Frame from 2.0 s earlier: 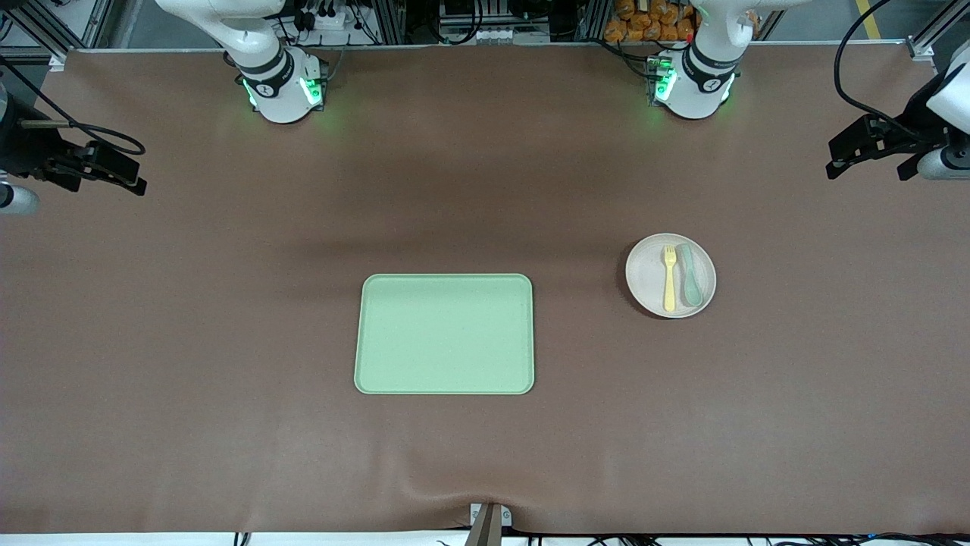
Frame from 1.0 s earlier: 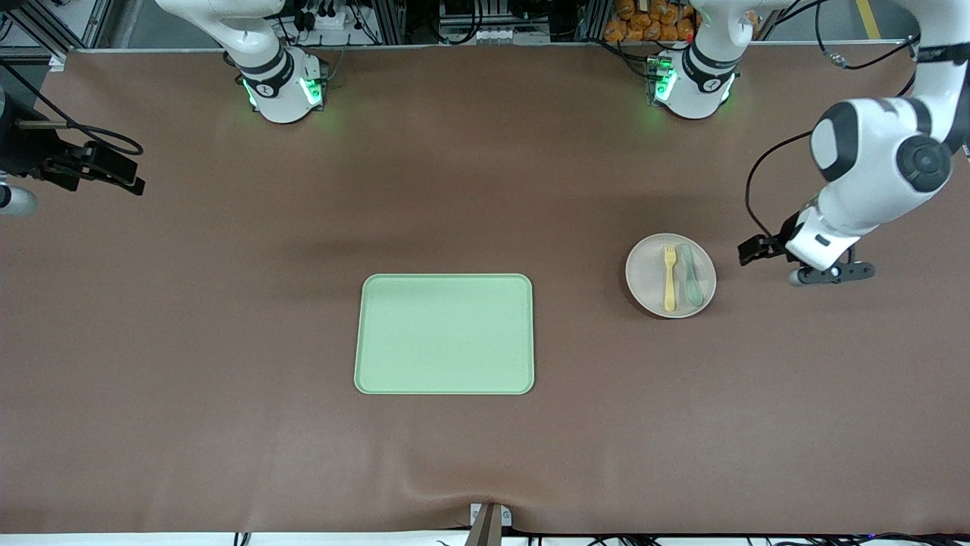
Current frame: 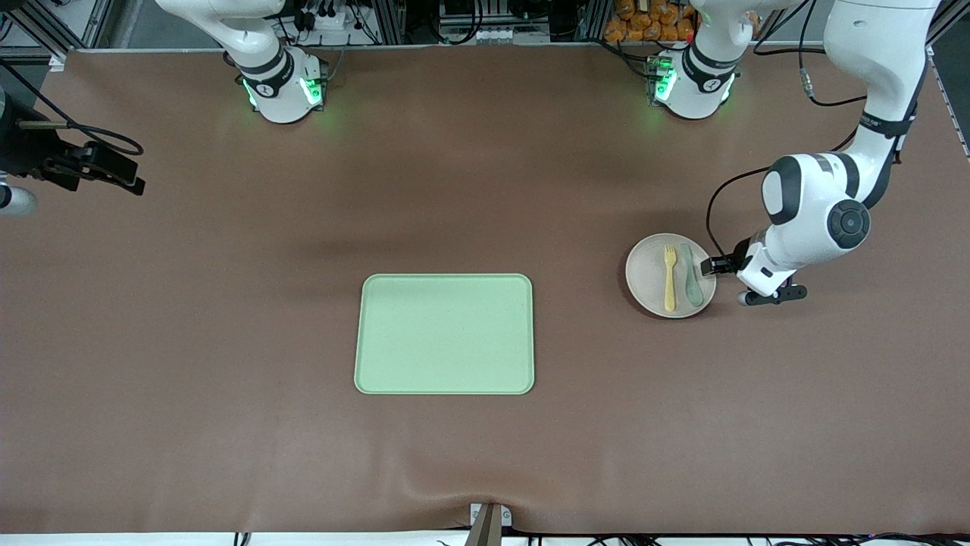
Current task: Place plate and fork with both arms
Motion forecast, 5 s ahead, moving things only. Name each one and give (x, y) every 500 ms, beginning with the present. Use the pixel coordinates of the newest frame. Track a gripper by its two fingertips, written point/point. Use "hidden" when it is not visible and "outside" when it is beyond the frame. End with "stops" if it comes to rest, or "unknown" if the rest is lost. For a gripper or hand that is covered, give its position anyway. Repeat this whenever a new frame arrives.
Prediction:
round beige plate: (671, 276) (671, 276) (667, 281) (645, 292) (590, 307) (530, 327) (480, 345) (472, 340) stops
yellow fork: (670, 278) (670, 278) (666, 282) (643, 293) (586, 309) (526, 328) (475, 347) (469, 340) stops
pale green spoon: (690, 276) (690, 276) (687, 281) (669, 292) (614, 308) (554, 326) (503, 342) (495, 336) stops
robot's left gripper: (703, 272)/(728, 269) (700, 274)/(718, 271) (706, 274)/(709, 274) (686, 289)/(688, 289) (646, 302)/(648, 302) (557, 324)/(559, 324) (518, 334)/(520, 333) (507, 328)/(515, 327) (507, 335)/(544, 332) (647, 317)/(698, 309) (789, 276)/(846, 266)
robot's right gripper: (80, 185)/(141, 189) (80, 185)/(141, 188) (80, 185)/(141, 188) (79, 184)/(140, 188) (79, 184)/(140, 188) (76, 184)/(137, 188) (76, 183)/(136, 188) (75, 183)/(135, 187) (87, 180)/(147, 182) (159, 205)/(217, 197) (268, 237)/(321, 233)

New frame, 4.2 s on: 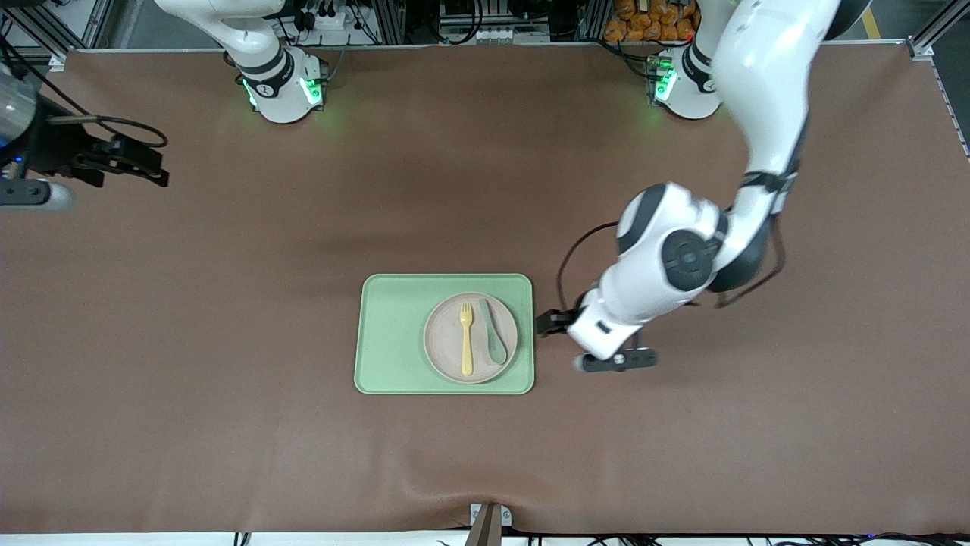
robot's left gripper: (545, 332)/(590, 329) (693, 303)/(747, 293) (817, 263)/(875, 253) (835, 249)/(895, 238) (838, 242)/(899, 233) (842, 227)/(904, 217) stops
robot's right gripper: (107, 181)/(167, 180) (188, 221)/(244, 212) (301, 257)/(353, 254) (368, 312)/(415, 313) (412, 336)/(455, 336) (429, 333)/(463, 333) (442, 331)/(471, 331) (448, 330)/(474, 330) (449, 329)/(474, 328) (458, 323)/(479, 322) (459, 326)/(471, 325)

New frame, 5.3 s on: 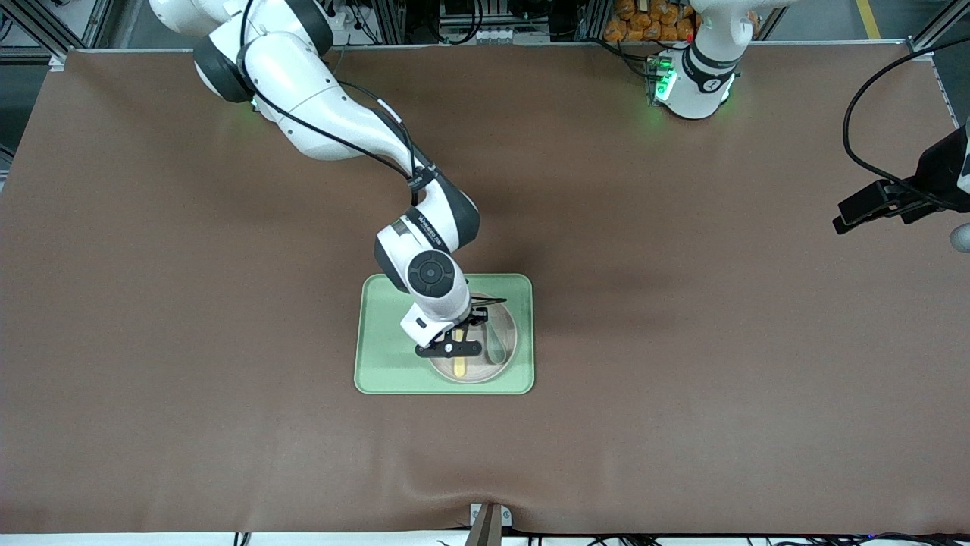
yellow fork: (459, 340) (444, 350) (420, 357) (403, 356) (400, 346) stops
robot's right gripper: (453, 326)/(465, 325) (440, 334)/(452, 335) (412, 341)/(424, 341) (387, 343)/(399, 343) (396, 327)/(408, 327) (378, 330)/(413, 329) (326, 345)/(369, 346) (246, 337)/(294, 341) (172, 260)/(230, 264) (134, 200)/(196, 198) (113, 203)/(175, 204)

